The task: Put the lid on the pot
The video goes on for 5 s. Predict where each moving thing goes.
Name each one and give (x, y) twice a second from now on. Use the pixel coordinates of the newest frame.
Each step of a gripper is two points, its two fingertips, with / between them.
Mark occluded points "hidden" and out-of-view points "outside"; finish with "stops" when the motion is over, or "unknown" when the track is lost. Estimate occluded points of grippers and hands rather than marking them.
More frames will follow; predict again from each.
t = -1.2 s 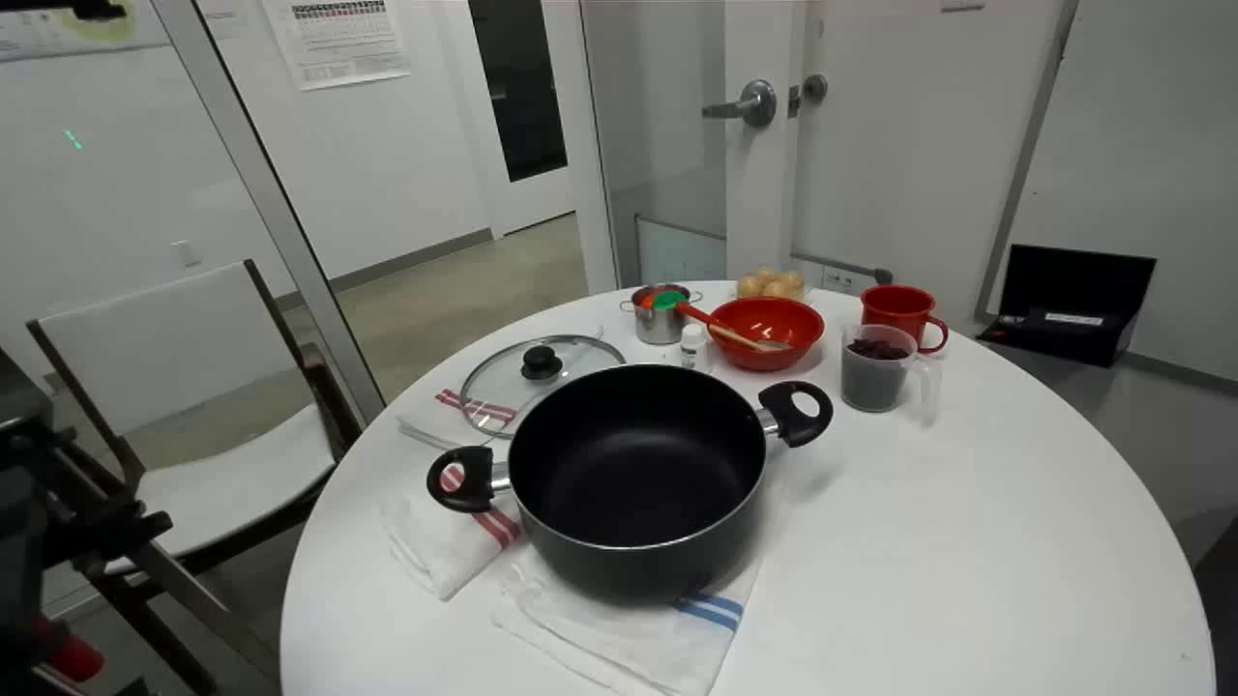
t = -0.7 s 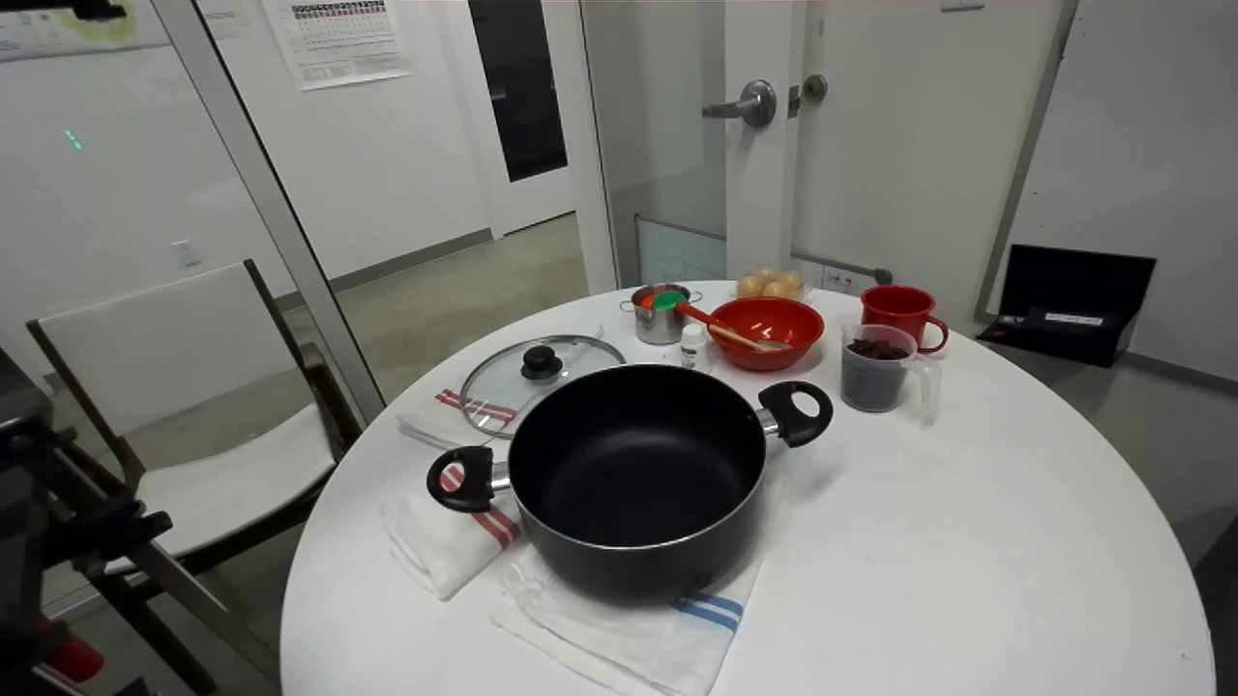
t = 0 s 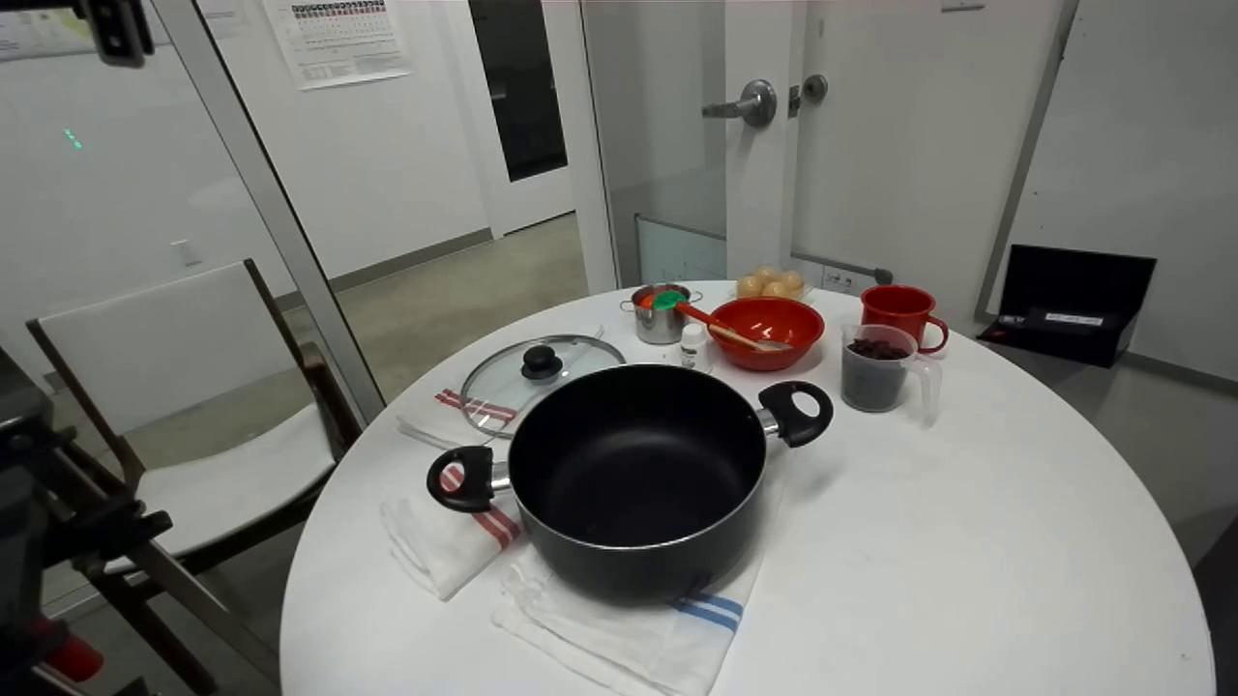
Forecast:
glass lid with black knob: (544, 385) (544, 385) (544, 385) (544, 385) (544, 385) (544, 385) (544, 385) (544, 384) (545, 383) (547, 376) (544, 337)
gripper: (136, 63)/(147, 53) (345, 156)/(324, 155) (481, 218)/(455, 222) (519, 278)/(492, 276) (534, 319)/(505, 306) (541, 345)/(512, 325) (544, 362)/(515, 341) (551, 369)/(523, 348) (550, 369)/(536, 357) (554, 362)/(539, 351) (552, 322)/(537, 311)

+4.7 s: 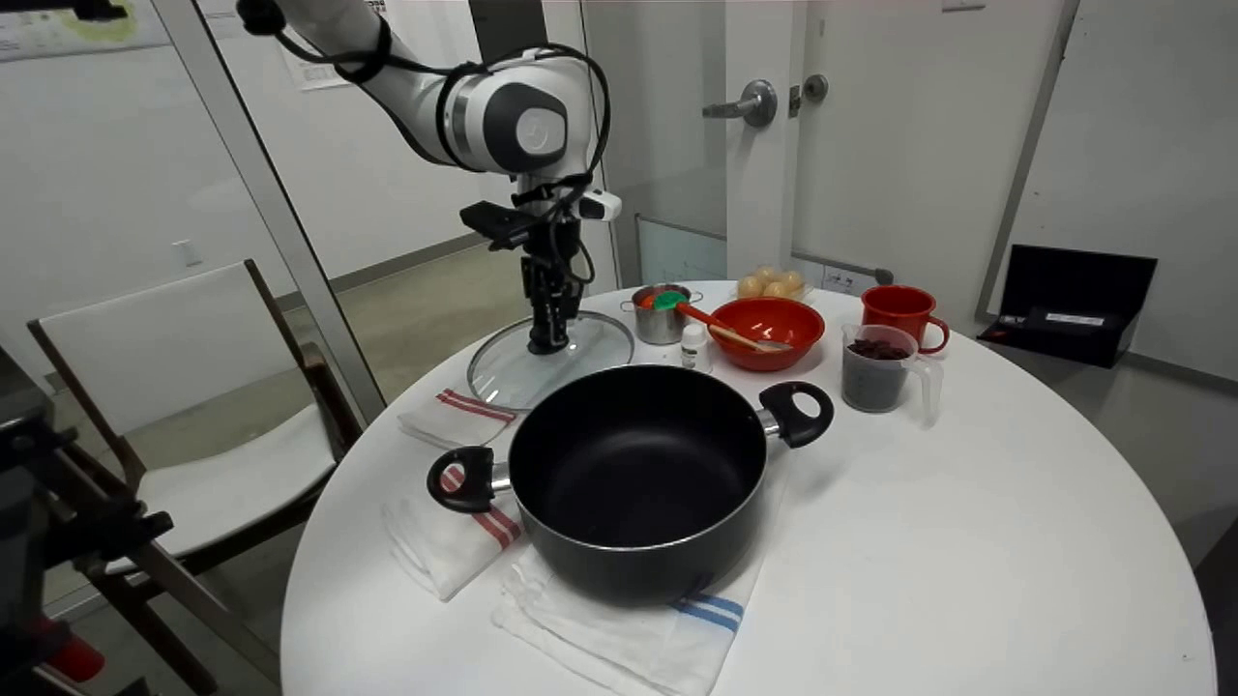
glass lid with black knob: (551, 360) (538, 318) (527, 289) (555, 296) (596, 315) (618, 339) (617, 383) (632, 405) (641, 420) (648, 426) (648, 428)
gripper: (556, 345)/(541, 334) (545, 300)/(529, 290) (529, 261)/(514, 253) (550, 261)/(536, 252) (597, 286)/(589, 269) (619, 313)/(615, 291) (616, 360)/(616, 335) (635, 387)/(637, 360) (637, 405)/(640, 377) stops

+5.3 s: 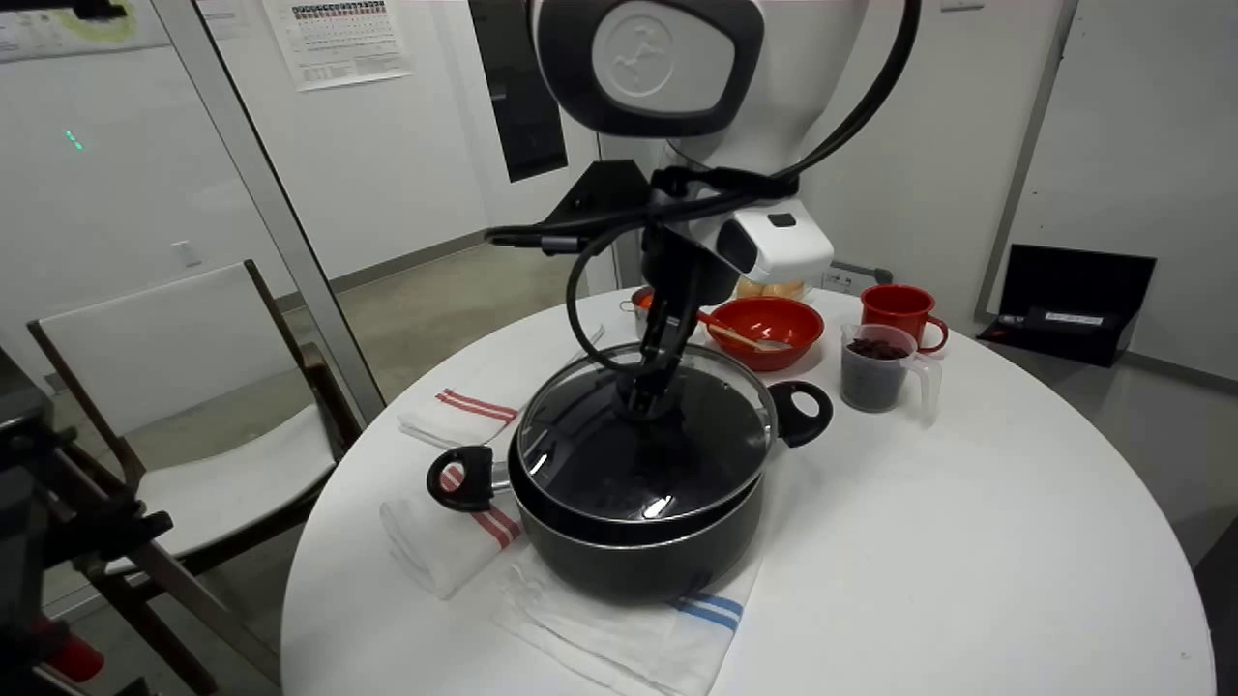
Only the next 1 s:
glass lid with black knob: (646, 429) (638, 442) (632, 450)

